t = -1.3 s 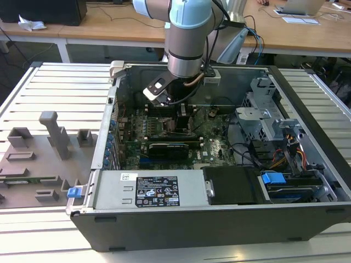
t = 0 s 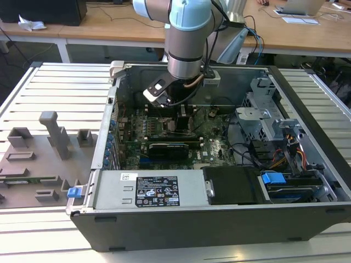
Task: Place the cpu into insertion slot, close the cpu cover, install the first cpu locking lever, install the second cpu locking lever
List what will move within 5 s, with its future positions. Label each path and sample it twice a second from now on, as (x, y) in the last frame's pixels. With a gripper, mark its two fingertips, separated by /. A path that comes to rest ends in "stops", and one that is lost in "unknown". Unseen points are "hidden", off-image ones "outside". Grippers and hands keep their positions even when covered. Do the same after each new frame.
gripper: (178, 134)/(176, 122) (178, 131)/(176, 118) (178, 124)/(177, 116) (179, 111)/(179, 111) (179, 105)/(179, 105) (179, 103)/(179, 103) (179, 103)/(179, 102) (180, 103)/(180, 102) (184, 103)/(184, 102) (190, 103)/(190, 102) (198, 103)/(197, 102)

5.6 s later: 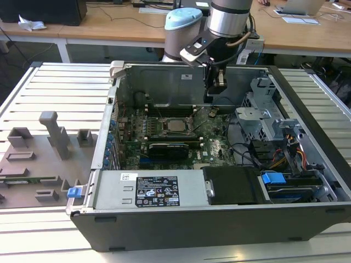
gripper: (207, 102)/(207, 102) (211, 102)/(211, 102) (214, 102)/(214, 102) (214, 103)/(214, 103) (214, 105)/(214, 105) (214, 106)/(214, 106) (213, 108)/(213, 108) (212, 111)/(212, 111) (212, 114)/(212, 114) (208, 114)/(207, 114) (203, 114)/(203, 114)

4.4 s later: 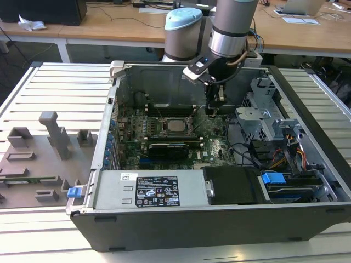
metal CPU socket cover: (192, 118) (191, 118) (190, 118) (189, 118) (185, 120) (179, 124) stops
gripper: (209, 114)/(209, 114) (203, 114)/(203, 114) (199, 114)/(199, 114) (197, 114)/(197, 114) (196, 114)/(196, 114) (193, 115)/(193, 114) (183, 118)/(183, 118) (171, 122)/(171, 122) (167, 123)/(167, 123) stops

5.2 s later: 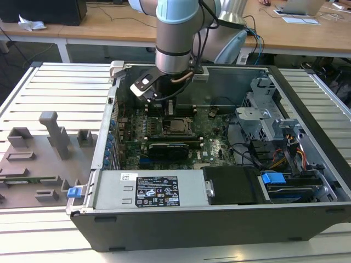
gripper: (166, 126)/(166, 125) (170, 123)/(170, 123) (173, 123)/(172, 122) (173, 120)/(173, 120) (173, 118)/(173, 117) (174, 116)/(173, 116) (174, 113)/(174, 113) (174, 112)/(174, 112) (174, 110)/(174, 110) (174, 108)/(174, 108) (175, 105)/(175, 105)

